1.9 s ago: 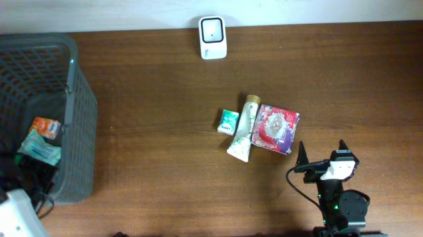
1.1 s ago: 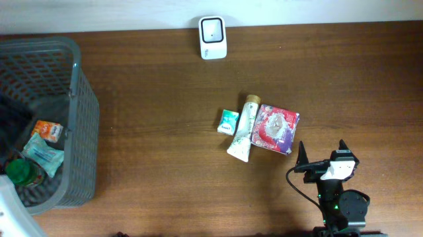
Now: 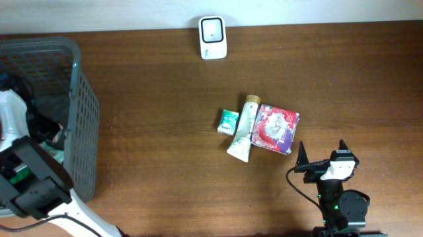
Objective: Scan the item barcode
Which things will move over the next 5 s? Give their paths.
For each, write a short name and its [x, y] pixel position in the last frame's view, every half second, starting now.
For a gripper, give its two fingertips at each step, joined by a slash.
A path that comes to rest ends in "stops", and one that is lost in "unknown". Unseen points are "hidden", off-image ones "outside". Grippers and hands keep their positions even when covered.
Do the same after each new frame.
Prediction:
mint green wipes packet: [43, 154] [41, 152] hidden [30, 105] [106, 85] [167, 89] [190, 106] [213, 123] stops
robot's left gripper: [29, 161]/[52, 143] [43, 163]/[54, 155] [48, 158]/[48, 158] [27, 100]/[27, 100] [96, 73]/[96, 73] [200, 99]/[200, 99] [203, 119]/[203, 119] [197, 113]/[219, 113] [94, 91]/[140, 79] [8, 95]/[48, 63] [6, 121]/[33, 97]

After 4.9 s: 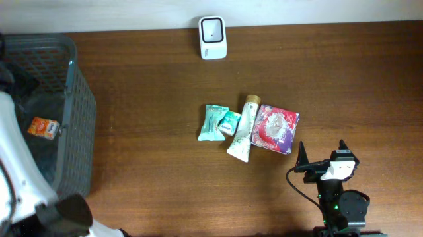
orange tissue pack: [44, 128] [44, 128] [42, 127] [40, 126] [42, 126] [45, 130] [47, 132] [49, 133] [50, 135] [49, 135] [45, 134]
robot's left gripper: outside/[23, 91] [28, 135]/[49, 118] [41, 134]/[59, 120] [12, 140]/[29, 122] [46, 169]/[46, 169] [45, 181]/[45, 181] [47, 202]/[47, 202] [22, 154]/[39, 116] [39, 134]/[60, 109] [46, 145]/[64, 126] [50, 138]/[50, 137]

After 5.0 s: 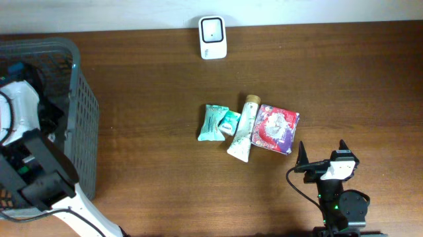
orange tissue pack: [45, 134] hidden hidden [239, 121] stops
green-lidded jar: [24, 179] hidden [24, 179] [24, 179] [24, 179] [24, 179] [24, 179] [24, 179] [24, 179] [22, 177] [17, 173]
robot's left gripper: [50, 138]/[50, 137] [67, 79]/[67, 79] [212, 95]/[212, 95] [235, 120]/[249, 124] [190, 76]/[208, 76] [109, 74]/[153, 67] [2, 146]/[30, 108] [23, 172]/[40, 138] [16, 183]/[30, 150] [21, 198]/[31, 166] [18, 194]/[27, 162]

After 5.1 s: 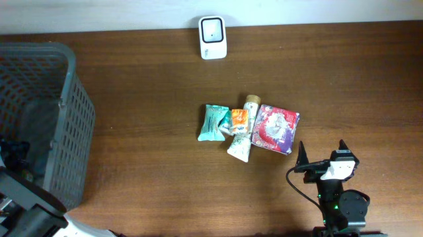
green-lidded jar: [16, 172] hidden [15, 156] [53, 92] [77, 51] hidden [181, 107] stops
robot's left gripper: [16, 192]/[25, 163] [15, 191]/[22, 172] [19, 172]/[22, 151] [4, 113]/[8, 90] [127, 71]/[145, 63] [172, 102]/[191, 99] [163, 106]/[194, 102] [118, 101]/[159, 93] [84, 120]/[122, 101] stops
robot's right gripper: [303, 143]/[338, 141] [303, 143]/[338, 141] [303, 143]/[338, 141] [303, 143]/[338, 141] [303, 143]/[338, 141] [303, 143]/[338, 141] [303, 143]/[338, 141] [303, 143]/[338, 141] [303, 143]/[338, 141] [297, 144]/[331, 140] [261, 197]/[282, 161]

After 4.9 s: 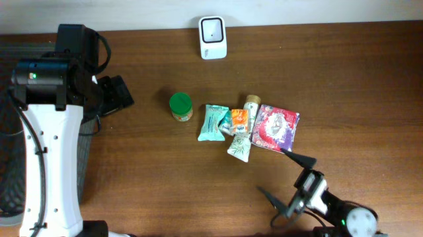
red and purple packet: [275, 129] [275, 129] [275, 129] [275, 129] [275, 129] [275, 129] [275, 130] [277, 132] [288, 136] [295, 139] [285, 133]
robot's right gripper: [260, 185]/[281, 152] [285, 156]/[324, 122] [268, 122]/[287, 108] [300, 116]/[334, 123] [283, 127]/[312, 135] [277, 127]/[303, 135] [275, 133]/[302, 141] [282, 142]/[282, 142] [326, 143]/[328, 143] [259, 132]/[288, 134] [291, 104]/[324, 110]

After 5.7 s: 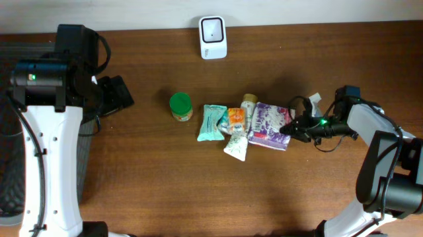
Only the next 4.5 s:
red and purple packet: [271, 126] [278, 143] [285, 161] [290, 172] [290, 172] [283, 157] [268, 119] [302, 141] [290, 136] [272, 126]
robot's right gripper: [282, 131]/[282, 131] [273, 82]/[273, 82] [276, 100]/[293, 103] [277, 159]/[305, 162] [258, 174]/[284, 174] [280, 168]/[280, 168] [268, 112]/[268, 112] [315, 112]/[335, 127] [313, 138]/[333, 151] [280, 97]/[301, 106]

